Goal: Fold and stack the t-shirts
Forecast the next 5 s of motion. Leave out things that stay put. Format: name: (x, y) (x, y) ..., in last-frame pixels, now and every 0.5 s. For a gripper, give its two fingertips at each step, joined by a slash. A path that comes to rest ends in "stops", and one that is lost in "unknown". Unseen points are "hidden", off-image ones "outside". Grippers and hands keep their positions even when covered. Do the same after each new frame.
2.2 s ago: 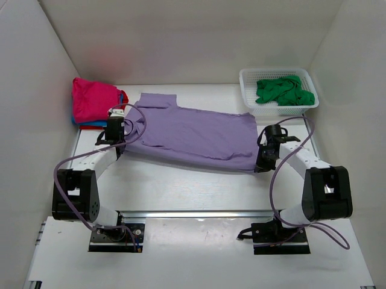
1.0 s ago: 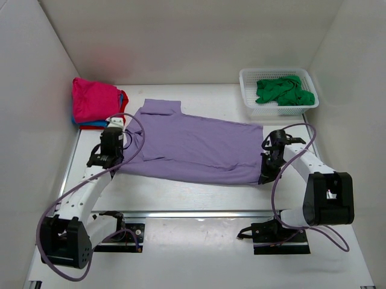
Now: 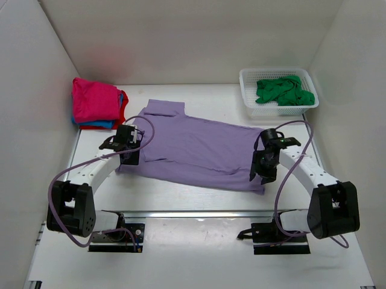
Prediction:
purple t-shirt: (192, 150) (192, 150) (193, 154) (193, 155) (194, 156) stops
robot's left gripper: (122, 161)/(134, 162) (123, 162)/(135, 163) (125, 162)/(137, 163) (129, 167)/(137, 167) (130, 176)/(136, 175) (136, 184)/(140, 184) (133, 128)/(141, 125) (139, 118)/(146, 117) (141, 106)/(149, 105) (140, 114)/(146, 113) (141, 115)/(145, 114)
robot's right gripper: (251, 180)/(261, 183) (252, 190)/(254, 191) (254, 197)/(256, 198) (251, 182)/(259, 185) (253, 179)/(260, 182) (256, 174)/(264, 176) (260, 159)/(268, 161) (261, 138)/(270, 140) stops

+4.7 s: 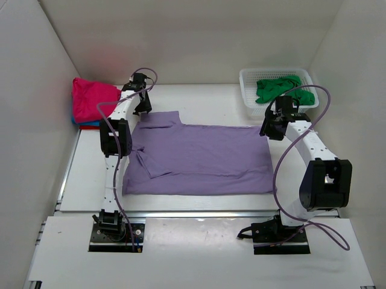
purple t-shirt: (197, 157) (197, 157) (197, 157) (197, 157) (197, 157) (196, 156) (198, 161) (199, 168) (198, 169) stops
robot's left gripper: (138, 115)/(146, 113) (143, 114)/(143, 114) (147, 116)/(147, 116) (149, 110)/(149, 110) (149, 112)/(149, 112) (139, 96)/(139, 96) (137, 122)/(137, 122) (132, 146)/(132, 146) (133, 173)/(133, 173) (133, 181)/(133, 181) (133, 187)/(133, 187)
robot's right gripper: (262, 135)/(270, 137) (260, 139)/(272, 144) (257, 135)/(268, 141) (258, 127)/(269, 134) (262, 127)/(263, 128) (260, 127)/(262, 128) (264, 124)/(266, 125) (269, 141)/(270, 141) (269, 155)/(270, 156) (269, 160)/(271, 161) (270, 165)/(271, 166)

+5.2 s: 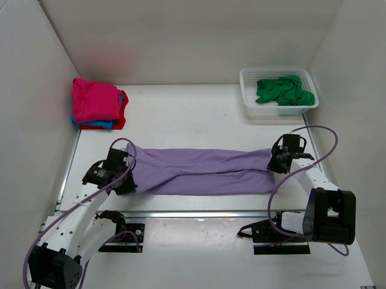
purple t-shirt: (198, 172) (198, 172) (198, 172) (198, 172) (198, 172) (198, 172) (199, 170) (201, 163) (198, 158) (187, 155) (184, 155)
robot's left gripper: (135, 190)/(135, 190) (143, 190)/(143, 190) (144, 192)/(144, 192) (146, 169)/(146, 169) (134, 164)/(141, 162) (137, 163)/(142, 162) (143, 176)/(144, 176) (155, 144)/(156, 144) (168, 112)/(169, 112) (173, 107)/(175, 107) (182, 103)/(184, 103)
robot's right gripper: (268, 167)/(270, 168) (268, 168)/(269, 169) (268, 167)/(269, 168) (267, 167)/(269, 168) (262, 163)/(271, 167) (252, 149)/(263, 150) (241, 162)/(252, 162) (234, 168)/(245, 168) (220, 181)/(228, 183) (187, 190)/(197, 189) (179, 190)/(189, 187)

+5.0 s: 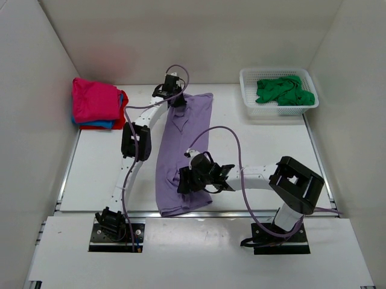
purple t-shirt: (184, 155) (189, 155) (189, 155) (189, 155) (189, 155) (189, 155) (188, 152) (187, 138) (187, 135) (188, 131) (188, 131)
robot's left gripper: (183, 104)/(184, 104) (162, 93)/(166, 91) (167, 156)/(172, 156) (164, 194)/(171, 195) (169, 207)/(177, 207) (174, 212)/(174, 212) (163, 204)/(163, 204) (164, 166)/(164, 166) (162, 144)/(162, 144) (167, 132)/(167, 132) (158, 118)/(165, 114)
robot's right gripper: (179, 190)/(188, 187) (194, 180)/(206, 176) (217, 184)/(228, 182) (219, 194)/(229, 192) (214, 195)/(223, 193) (214, 203)/(215, 203) (214, 204)/(215, 204) (215, 168)/(217, 168) (210, 148)/(211, 148) (211, 131)/(212, 131) (213, 122)/(225, 120)

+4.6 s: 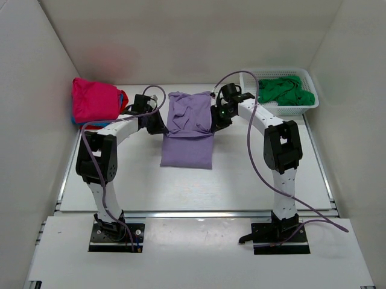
purple t-shirt: (188, 131) (188, 131) (188, 131) (188, 131) (188, 136) (186, 151) (188, 152) (188, 147) (189, 139) (191, 132) (194, 128)
robot's left gripper: (167, 131)/(167, 131) (155, 115)/(160, 111) (157, 164)/(163, 163) (156, 161)/(164, 158) (167, 162)/(167, 162) (164, 195)/(164, 195) (162, 176)/(162, 176) (164, 136)/(164, 136) (164, 126)/(164, 126) (167, 114)/(170, 111) (161, 118)/(170, 111)
robot's right gripper: (211, 131)/(213, 131) (217, 117)/(230, 116) (203, 159)/(217, 158) (203, 160)/(216, 160) (207, 166)/(209, 166) (211, 192)/(213, 192) (213, 176)/(215, 176) (214, 140)/(216, 140) (210, 126)/(211, 126) (211, 113)/(213, 114) (214, 104)/(218, 105)

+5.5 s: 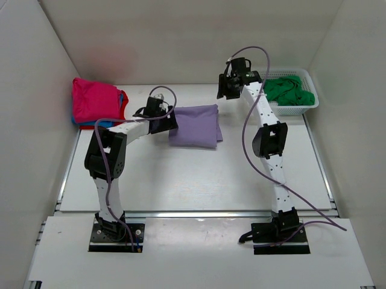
purple t-shirt: (195, 127) (184, 126) (171, 124) (158, 123) (141, 109) (126, 94) (112, 80) (100, 86) (98, 95) stops
robot's left gripper: (162, 130)/(176, 127) (170, 125)/(185, 126) (180, 131)/(180, 131) (143, 117)/(144, 117) (107, 75)/(109, 75) (88, 77)/(89, 77) (95, 67)/(97, 67) (89, 82)/(90, 82) (75, 96)/(78, 95) (70, 97)/(83, 92) (61, 80)/(79, 73)
robot's right gripper: (218, 98)/(226, 98) (246, 60)/(257, 61) (261, 59)/(272, 60) (282, 69)/(293, 69) (275, 77)/(284, 77) (266, 86)/(274, 85) (262, 86)/(271, 85) (256, 87)/(264, 87) (241, 88)/(249, 87) (237, 86)/(245, 85) (236, 92)/(259, 90)

